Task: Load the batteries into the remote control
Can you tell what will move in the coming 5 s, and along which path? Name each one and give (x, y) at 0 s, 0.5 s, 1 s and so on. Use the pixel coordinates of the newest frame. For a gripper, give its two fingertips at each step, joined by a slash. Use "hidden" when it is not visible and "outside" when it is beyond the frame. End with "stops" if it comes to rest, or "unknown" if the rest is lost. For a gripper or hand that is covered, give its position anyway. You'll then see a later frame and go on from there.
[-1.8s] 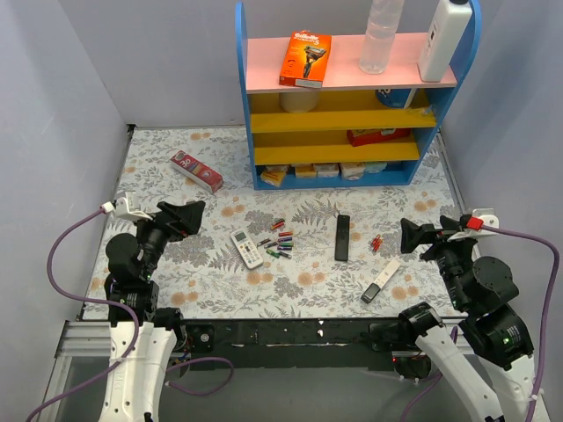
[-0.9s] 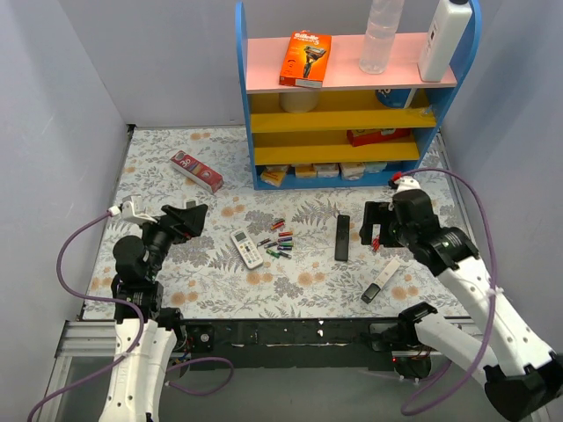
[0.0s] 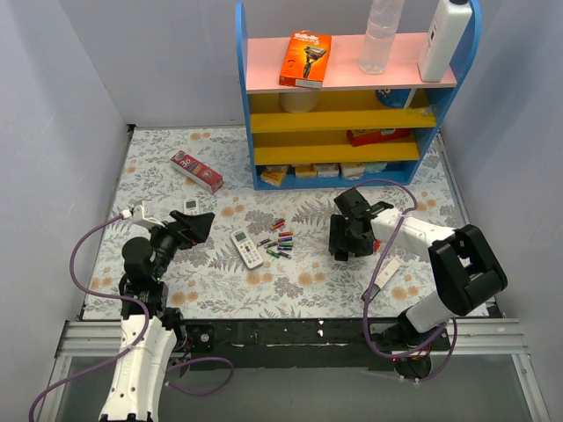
black remote control: (342, 237) (342, 239) (326, 222) (308, 213) (301, 218) (298, 220) (293, 214) (281, 208) (276, 207) (271, 205) (271, 201)
black battery cover: (341, 251) (343, 253) (329, 237) (313, 231) (306, 237) (303, 241) (300, 234) (291, 227) (287, 225) (283, 223) (282, 221)
robot's left gripper: (192, 219)/(213, 213) (200, 223)/(217, 214) (249, 218)/(266, 208) (294, 204)/(308, 205) (299, 201)/(309, 207) (303, 207)/(306, 212) (302, 207)/(305, 208) (275, 197)/(283, 192) (267, 205)/(276, 199) (268, 202)/(277, 196) (252, 193)/(274, 182)
robot's right gripper: (332, 252)/(354, 254) (338, 250)/(350, 250) (326, 237)/(337, 235) (309, 234)/(317, 229) (303, 238)/(308, 233) (300, 242)/(304, 236) (297, 243)/(305, 232) (293, 232)/(311, 217) (276, 238)/(294, 224) (281, 230)/(283, 229) (279, 228)/(282, 227)

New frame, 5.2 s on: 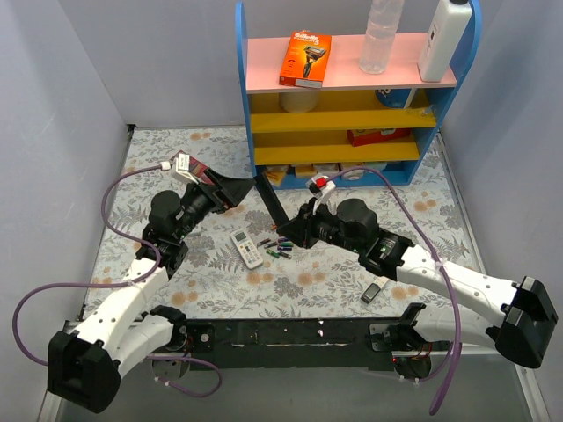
black remote control: (273, 201) (268, 207) (264, 208) (260, 209) (256, 207) (252, 206) (249, 204) (250, 202) (254, 201) (249, 203) (234, 206)
black battery cover: (282, 221) (279, 226) (275, 228) (272, 229) hidden hidden hidden hidden hidden hidden hidden
robot's left gripper: (240, 186)/(255, 181) (264, 193)/(264, 199) (266, 197)/(263, 202) (264, 198)/(264, 199) (260, 192)/(262, 191) (253, 195)/(255, 194) (253, 196)/(255, 194) (251, 194)/(254, 193) (254, 195)/(256, 193) (221, 166)/(223, 164) (220, 189)/(223, 187)
robot's right gripper: (278, 227)/(280, 226) (275, 234)/(276, 232) (269, 236)/(270, 235) (269, 239)/(271, 234) (274, 225)/(291, 208) (253, 226)/(273, 205) (253, 226)/(268, 209) (256, 224)/(265, 215) (261, 227)/(269, 218) (283, 262)/(290, 253) (307, 247)/(316, 241)

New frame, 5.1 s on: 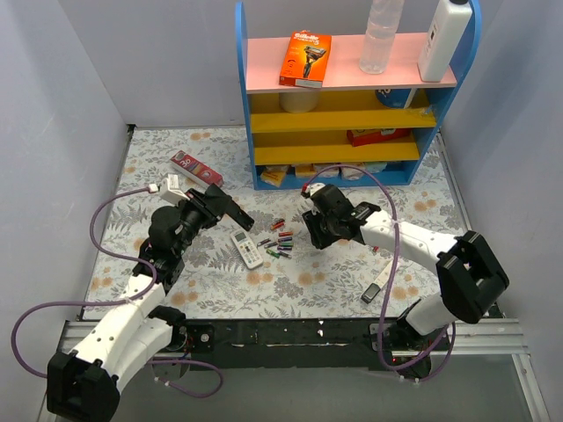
black remote control: (230, 207) (237, 213) (244, 220) (251, 232) (251, 233) (250, 233) (247, 232) stops
robot's left gripper: (227, 197)/(229, 196) (241, 207)/(243, 206) (244, 209)/(246, 209) (253, 224)/(256, 224) (253, 224)/(255, 224) (250, 221)/(252, 221) (243, 222)/(246, 221) stops
robot's right gripper: (313, 242)/(324, 236) (312, 245)/(333, 237) (325, 225)/(352, 221) (365, 231)/(385, 237) (375, 236)/(382, 238) (328, 236)/(334, 234) (349, 229)/(356, 228) (375, 236)/(382, 236) (375, 243)/(381, 244) (373, 250)/(379, 251) (367, 249)/(374, 250)

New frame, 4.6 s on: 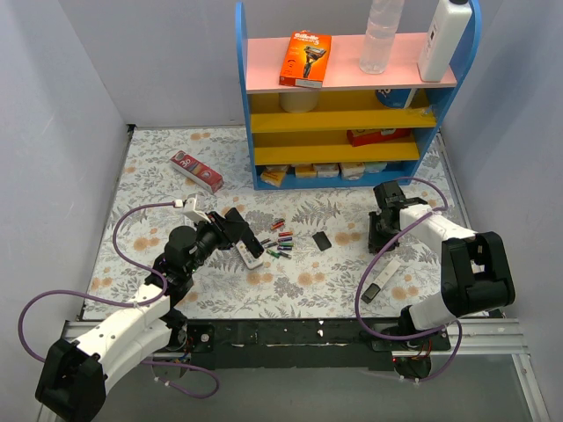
black remote control: (244, 232) (244, 232) (244, 232) (244, 232) (244, 232) (244, 232) (245, 232) (252, 232) (262, 227) (268, 223) (269, 223)
red and orange battery: hidden hidden hidden (372, 237) (373, 238) (374, 238) (370, 242) (351, 245) (310, 244) (282, 244) (282, 244)
robot's left gripper: (244, 223)/(246, 222) (244, 223)/(247, 222) (244, 223)/(247, 222) (244, 223)/(247, 222) (244, 222)/(247, 222) (244, 222)/(247, 222) (244, 223)/(247, 222) (253, 223)/(255, 223) (266, 214)/(268, 214) (273, 213)/(275, 213) (274, 213)/(275, 213)
robot's right gripper: (371, 250)/(377, 251) (365, 249)/(373, 250) (358, 242)/(368, 243) (354, 233)/(364, 232) (363, 230)/(372, 227) (363, 238)/(371, 235) (362, 241)/(366, 240) (347, 244)/(348, 244) (298, 229)/(299, 229) (275, 231)/(276, 230) (278, 229)/(279, 228)

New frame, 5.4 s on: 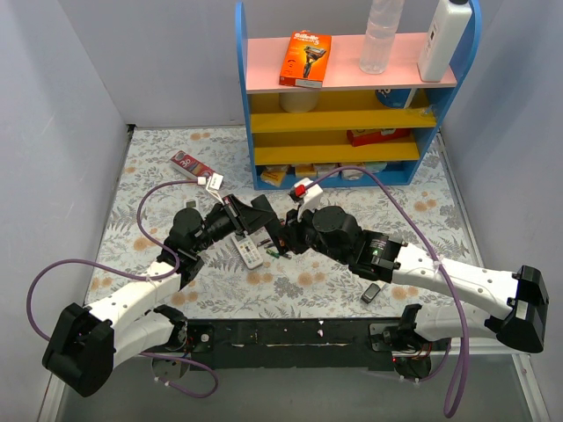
black remote control: (269, 223) (269, 222) (269, 222) (268, 221) (269, 221) (270, 221) (275, 223) (280, 226) stops
robot's left gripper: (274, 213)/(275, 213) (274, 212)/(275, 212) (274, 212)/(275, 212) (274, 212)/(276, 212) (274, 210)/(275, 210) (274, 213)/(275, 213) (280, 213)/(282, 213) (285, 217)/(286, 217) (285, 218)/(286, 218) (286, 218)/(287, 218) (285, 214)/(286, 214)
robot's right gripper: (277, 230)/(278, 229) (275, 235)/(276, 234) (276, 234)/(278, 233) (274, 237)/(279, 233) (267, 242)/(282, 230) (269, 241)/(286, 226) (282, 254)/(287, 230) (287, 241)/(288, 231) (282, 244)/(282, 237) (279, 244)/(279, 242) (285, 256)/(285, 255)

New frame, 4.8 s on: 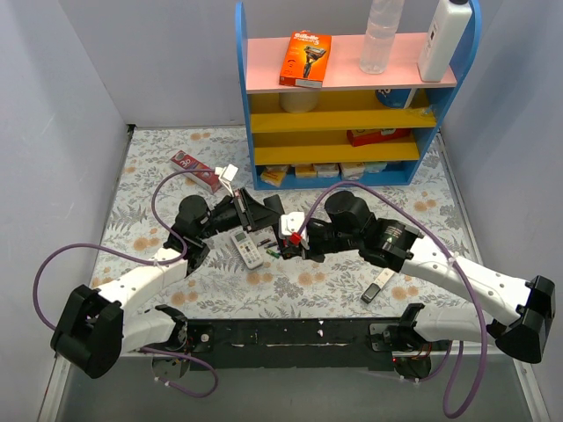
black remote control: (281, 226) (276, 222) (270, 222) (269, 222) (269, 222) (269, 222) (267, 225) (266, 229) (267, 232) stops
red and orange battery: (286, 245) (285, 242) (281, 240) hidden hidden hidden hidden hidden (276, 251) (273, 252) (273, 255)
robot's left gripper: (286, 216)/(287, 216) (281, 213)/(282, 213) (273, 212)/(275, 212) (272, 211)/(274, 211) (272, 211)/(274, 210) (272, 212)/(274, 211) (272, 213)/(274, 212) (269, 224)/(271, 223) (270, 223)/(272, 222) (267, 223)/(269, 223) (267, 226)/(268, 226)
robot's right gripper: (282, 251)/(282, 251) (285, 257)/(285, 252) (282, 249)/(291, 233) (268, 240)/(285, 227) (269, 243)/(282, 235) (270, 242)/(279, 236) (271, 244)/(279, 237) (295, 218)/(317, 205) (363, 221)/(385, 219) (364, 220)/(384, 225) (358, 224)/(375, 226)

